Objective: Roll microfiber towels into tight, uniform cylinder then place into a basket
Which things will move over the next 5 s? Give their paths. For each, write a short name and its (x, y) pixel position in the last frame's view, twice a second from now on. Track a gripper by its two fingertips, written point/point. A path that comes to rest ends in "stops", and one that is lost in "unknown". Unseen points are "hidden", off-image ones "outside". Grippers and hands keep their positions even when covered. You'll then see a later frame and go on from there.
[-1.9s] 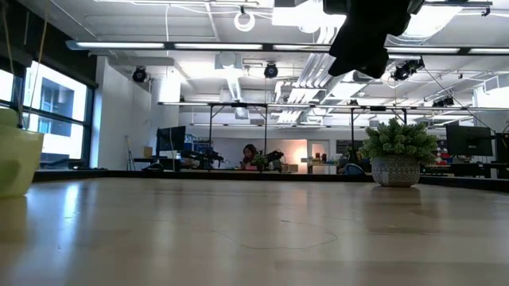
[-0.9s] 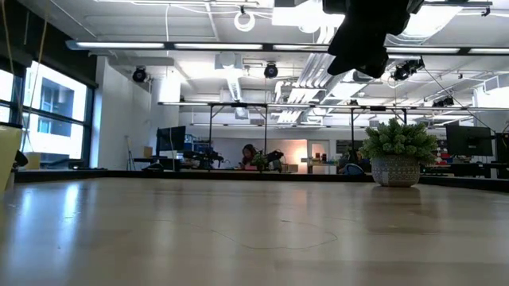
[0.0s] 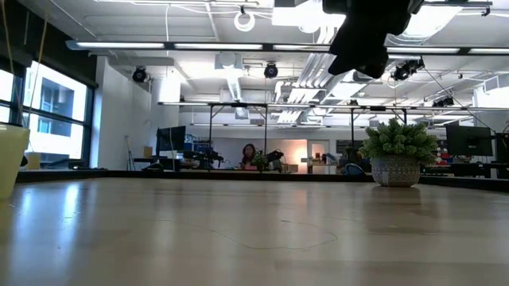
robot's left gripper: outside outside outside (144, 15)/(152, 8) outside outside outside outside outside outside (190, 31)/(185, 11)
robot's right gripper: (332, 54)/(331, 71) (340, 47)/(336, 66) (341, 47)/(336, 66) (341, 47)/(336, 66) (341, 47)/(336, 65) (340, 46)/(335, 65) (340, 45)/(335, 64) (335, 45)/(331, 64) (312, 35)/(311, 53) (458, 22)/(462, 54) outside

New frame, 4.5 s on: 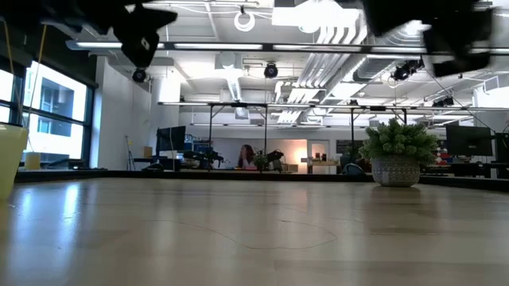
teal microfiber towel: hidden hidden hidden hidden (434, 152) (301, 100) (233, 93) (281, 157) (228, 106) (250, 105) (247, 110)
robot's left gripper: outside (190, 33)/(184, 13) (190, 21)/(183, 0) (190, 21)/outside (192, 12)/outside (199, 9)/outside (202, 13)/outside (202, 15)/(200, 1) (202, 42)/(201, 31) (229, 62)/(232, 54) (240, 46)/(241, 46)
robot's right gripper: (433, 18)/(437, 50) outside outside outside (409, 101)/(409, 102) (297, 48)/(297, 48) outside (298, 57)/(298, 57) outside outside outside

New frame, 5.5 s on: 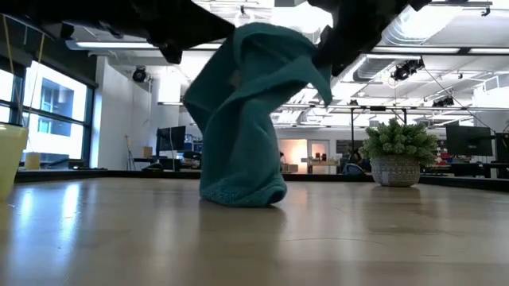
teal microfiber towel: (248, 110) (223, 109) (214, 87) (165, 148) (167, 146) (164, 149) (162, 151) (167, 161) (199, 166) (227, 139) (244, 157)
robot's left gripper: (235, 14)/(235, 14) outside outside (189, 60)/(189, 60) (184, 56)/(184, 56) (179, 66)/(179, 66) (179, 65)/(179, 65) (158, 95)/(155, 89) (154, 89)/(145, 79) (132, 62)/(116, 47) (157, 80)/(145, 72)
robot's right gripper: (313, 63)/(313, 63) (290, 53)/(289, 53) (287, 30)/(287, 28) (311, 103)/(308, 102) (257, 155)/(252, 149) (241, 184)/(236, 180) (245, 199)/(242, 197) (274, 194)/(274, 194) (308, 171)/(308, 171) (252, 13)/(252, 13) (276, 80)/(276, 80)

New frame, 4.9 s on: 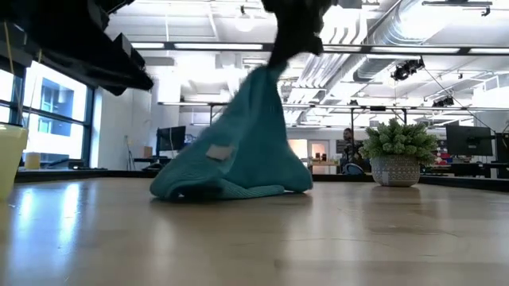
teal microfiber towel: (244, 153) (243, 165) (243, 165) (248, 165) (244, 162) (241, 140) (254, 115) (245, 109) (244, 109) (235, 135) (237, 164)
robot's left gripper: (151, 67)/(140, 55) (186, 122)/(176, 121) (222, 171)/(217, 181) (214, 184)/(213, 187) (202, 140)/(202, 140) (182, 22)/(182, 22) outside outside (189, 8)/(189, 8) (191, 49)/(191, 49) (158, 90)/(158, 90)
robot's right gripper: (270, 61)/(270, 61) (282, 101)/(282, 101) (279, 103)/(279, 103) (282, 104)/(282, 104) (309, 113)/(309, 113) (342, 110)/(342, 110) (330, 33)/(330, 33) (317, 33)/(317, 33) (302, 41)/(302, 41) (308, 85)/(308, 85) (356, 137)/(356, 137)

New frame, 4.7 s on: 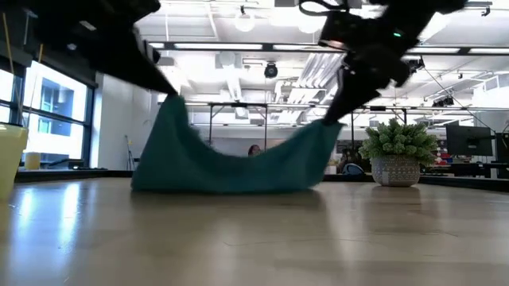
teal microfiber towel: (226, 160) (237, 165) (225, 165) (229, 171) (229, 175) (224, 177) (222, 175) (221, 175) (218, 176) (213, 176) (226, 176)
robot's left gripper: (177, 76)/(177, 76) (158, 64)/(158, 64) (150, 93)/(150, 93) (150, 123)/(150, 123) (149, 128)/(149, 128) (148, 134)/(148, 134) (153, 130)/(153, 130) (154, 137)/(154, 137) (155, 132)/(155, 132) (151, 135)/(151, 135) (152, 135)/(152, 135)
robot's right gripper: (324, 121)/(324, 121) (359, 127)/(359, 127) (332, 131)/(332, 131) (321, 141)/(321, 141) (309, 144)/(309, 144) (296, 153)/(296, 153) (295, 156)/(295, 156) (292, 160)/(292, 160) (287, 153)/(287, 153) (291, 168)/(291, 168) (306, 166)/(306, 166)

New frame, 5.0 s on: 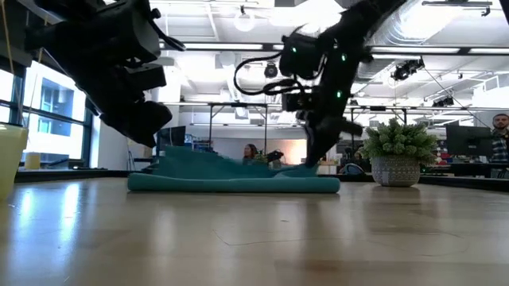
teal microfiber towel: (226, 176) (246, 178) (245, 180) (239, 182) (233, 184) (230, 188) (230, 188) (230, 188) (233, 189) stops
robot's left gripper: (152, 135)/(152, 135) (151, 136)/(151, 136) (153, 142)/(153, 143) (166, 163)/(167, 164) (164, 180)/(164, 180) (185, 148)/(186, 148) (179, 158)/(179, 158) (168, 171)/(168, 171) (200, 175)/(200, 175) (226, 140)/(226, 140) (215, 164)/(215, 164)
robot's right gripper: (306, 166)/(306, 166) (297, 147)/(297, 147) (318, 144)/(315, 140) (322, 184)/(320, 183) (323, 191)/(320, 185) (305, 161)/(305, 154) (277, 165)/(285, 167) (298, 182)/(306, 181) (304, 189)/(309, 185) (293, 170)/(299, 170) (305, 167)/(306, 173)

